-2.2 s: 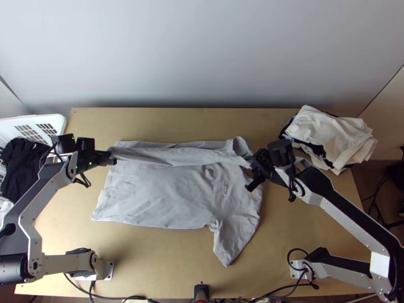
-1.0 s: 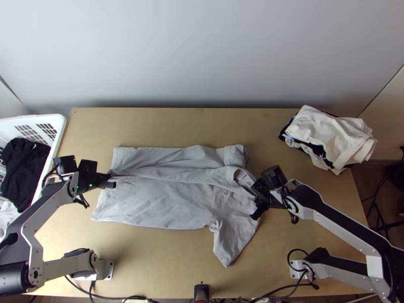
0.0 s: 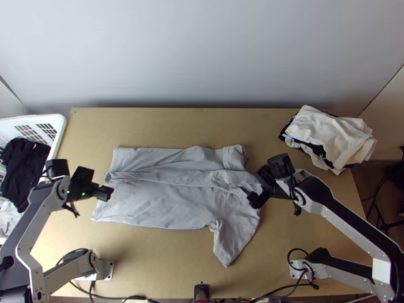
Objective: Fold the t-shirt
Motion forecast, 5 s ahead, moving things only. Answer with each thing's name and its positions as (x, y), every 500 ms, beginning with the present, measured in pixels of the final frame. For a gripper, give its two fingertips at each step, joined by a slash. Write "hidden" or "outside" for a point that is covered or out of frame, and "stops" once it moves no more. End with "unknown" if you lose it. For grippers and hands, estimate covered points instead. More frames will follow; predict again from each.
light gray t-shirt: (186, 193) (186, 193) (186, 193) (187, 193) (188, 193) (188, 191) (188, 186) (187, 179) (186, 173) (186, 168) (188, 163)
robot's left gripper: (99, 186)/(114, 190) (94, 204)/(109, 210) (95, 215)/(104, 220) (100, 215)/(100, 215) (103, 209)/(103, 209) (106, 202)/(106, 202) (105, 189)/(105, 189) (102, 175)/(102, 175) (101, 163)/(101, 163) (99, 157)/(99, 157) (101, 148)/(101, 148)
robot's right gripper: (246, 195)/(262, 179) (241, 200)/(256, 181) (237, 216)/(249, 194) (231, 250)/(235, 224) (226, 271)/(225, 246) (224, 254)/(225, 252) (231, 225)/(231, 225) (239, 193)/(240, 193) (241, 166)/(241, 165) (238, 143)/(238, 143) (238, 129)/(239, 129)

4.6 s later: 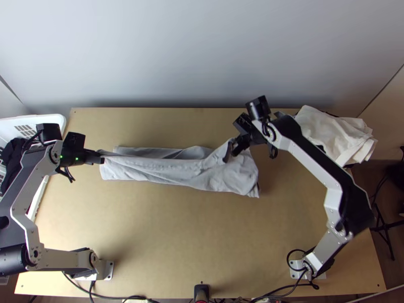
light gray t-shirt: (186, 167) (188, 162) (188, 162) (188, 162) (189, 162) (189, 162) (189, 158) (191, 154) (205, 156) (217, 159) (218, 160)
robot's left gripper: (98, 155)/(98, 155) (103, 147)/(103, 147) (108, 148)/(115, 150) (102, 160)/(118, 161) (107, 165)/(123, 167) (119, 166)/(120, 166) (118, 150)/(119, 150) (134, 134)/(135, 135) (172, 141)/(173, 141) (209, 152)/(210, 152) (219, 157)/(228, 163)
robot's right gripper: (237, 140)/(238, 139) (239, 129)/(239, 128) (234, 135)/(244, 128) (229, 137)/(246, 123) (221, 160)/(237, 143) (214, 169)/(228, 153) (211, 177)/(224, 162) (213, 172)/(226, 157) (241, 161)/(259, 147) (253, 166)/(273, 154) (256, 168)/(276, 157)

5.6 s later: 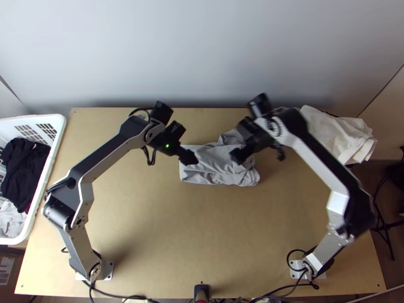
light gray t-shirt: (220, 162) (220, 162) (220, 162) (220, 161) (219, 160) (229, 154) (261, 135) (324, 117) (334, 117) (327, 125) (322, 129)
robot's left gripper: (185, 155)/(198, 164) (179, 169)/(192, 177) (171, 167)/(185, 175) (145, 172)/(160, 179) (134, 181)/(150, 188) (131, 181)/(148, 187) (128, 179)/(144, 185) (124, 186)/(141, 190) (119, 190)/(135, 194) (108, 191)/(125, 194) (110, 190)/(127, 194)
robot's right gripper: (231, 160)/(248, 147) (222, 179)/(237, 168) (223, 180)/(237, 162) (214, 187)/(222, 165) (217, 182)/(223, 166) (226, 165)/(228, 162) (258, 124)/(261, 122) (339, 97)/(343, 97) (353, 98)/(357, 98) (320, 117)/(324, 117) (317, 132)/(340, 131)

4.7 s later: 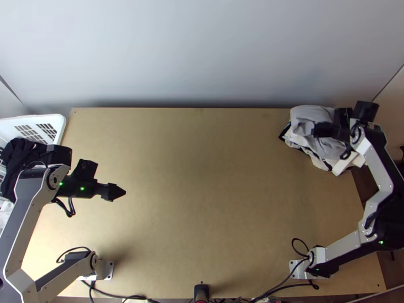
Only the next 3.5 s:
robot's left gripper: (109, 191)/(126, 194) (110, 190)/(127, 194) (111, 192)/(128, 196) (108, 184)/(126, 188) (95, 170)/(117, 174) (90, 186)/(113, 191) stops
robot's right gripper: (314, 129)/(333, 129) (319, 121)/(344, 120) (305, 111)/(327, 111) (308, 125)/(330, 125) (298, 112)/(323, 110) (283, 170)/(309, 165) (291, 183)/(318, 180) (289, 187)/(315, 185)

